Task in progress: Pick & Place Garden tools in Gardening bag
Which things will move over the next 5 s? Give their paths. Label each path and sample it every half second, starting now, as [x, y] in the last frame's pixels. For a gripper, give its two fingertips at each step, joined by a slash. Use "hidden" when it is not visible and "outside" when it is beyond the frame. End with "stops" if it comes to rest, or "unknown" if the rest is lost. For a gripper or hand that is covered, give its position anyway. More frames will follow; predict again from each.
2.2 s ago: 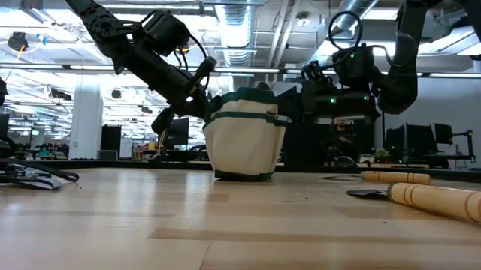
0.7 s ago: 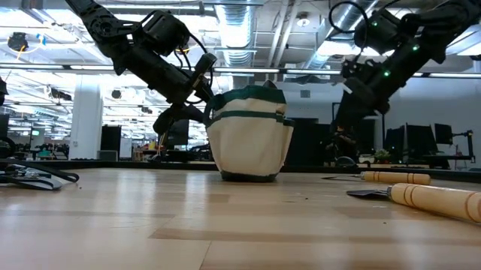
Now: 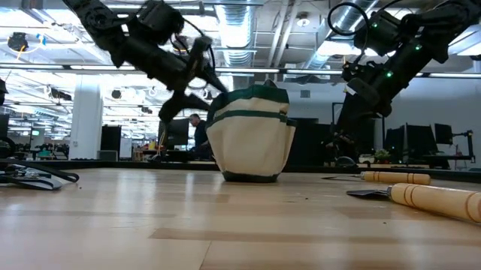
slim wooden-handled weeder: [385, 178] [385, 178] [385, 178] [387, 178] [386, 162] [370, 97] [357, 80] [336, 40] hidden hidden hidden
robot's left gripper: [219, 110]/[228, 94] [209, 60]/[216, 38] [201, 23]/outside [202, 24]/outside [202, 24]/outside [194, 47]/[200, 24] [193, 49]/[199, 25] outside outside outside outside
robot's right gripper: [336, 128]/[343, 130] [363, 134]/[370, 135] [386, 151]/[394, 153] [393, 183]/[400, 180] [404, 173]/[405, 173] [382, 94]/[381, 94] [370, 94]/[368, 93] [357, 61]/[355, 61] outside outside outside

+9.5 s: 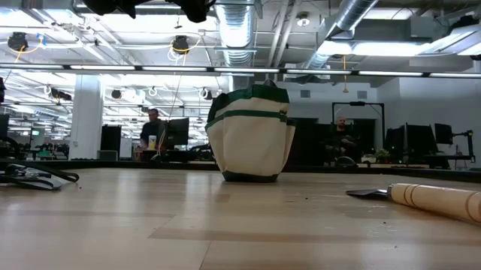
canvas gardening bag with green trim: [251, 133] [251, 133] [251, 133] [251, 133] [251, 133] [251, 133] [251, 133] [251, 133] [248, 133] stops
slim wooden-handled weeder: [258, 5] [258, 5] [258, 6] [256, 8] [264, 8] [297, 10] [297, 32] [297, 53] [289, 70] [278, 85] [276, 100]
robot's left gripper: outside outside outside outside outside outside [217, 9]/[217, 6] [201, 63]/[201, 62] [195, 81]/[195, 81] [195, 87]/[195, 86] [195, 88]/[195, 88]
robot's right gripper: outside outside outside outside outside outside outside/[310, 2] [295, 43]/[291, 46] [284, 59]/[280, 62] [273, 80]/[269, 82] [272, 99]/[268, 104]

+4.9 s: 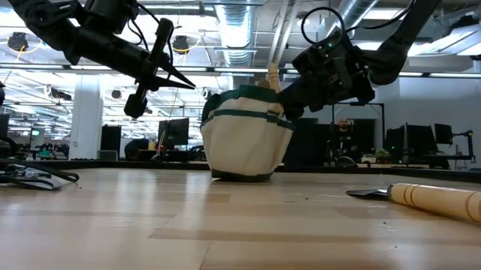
canvas gardening bag with green trim: [245, 133] [245, 133] [244, 133] [243, 133] [243, 133] [251, 132] [263, 132] [275, 131] [280, 131] stops
slim wooden-handled weeder: [276, 100] [278, 103] [280, 106] [282, 110] [282, 110] [290, 109] [304, 108] [318, 108] [323, 107] stops
robot's left gripper: [195, 88]/[195, 88] [194, 90]/[196, 86] [184, 110]/[184, 110] [172, 143]/[172, 143] [195, 159]/[195, 159] [231, 157]/[231, 157] [236, 155]/[237, 154] [226, 157]/[235, 145] [167, 91]/[169, 74] outside outside
robot's right gripper: [273, 98]/[269, 101] [277, 86]/[268, 97] [295, 49]/[289, 60] [317, 23]/[313, 35] [354, 55]/[354, 59] [352, 80]/[354, 83] [395, 114]/[399, 118] [457, 127]/[463, 137] outside outside [461, 103]/[479, 127]

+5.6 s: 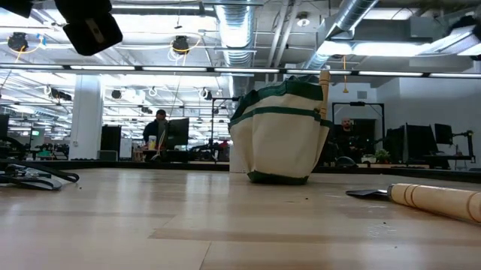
wooden-handled garden tool: hidden hidden hidden hidden [453, 144] [406, 7] hidden hidden hidden hidden [252, 5]
robot's left gripper: outside outside outside outside [154, 2]/outside outside outside outside outside outside outside

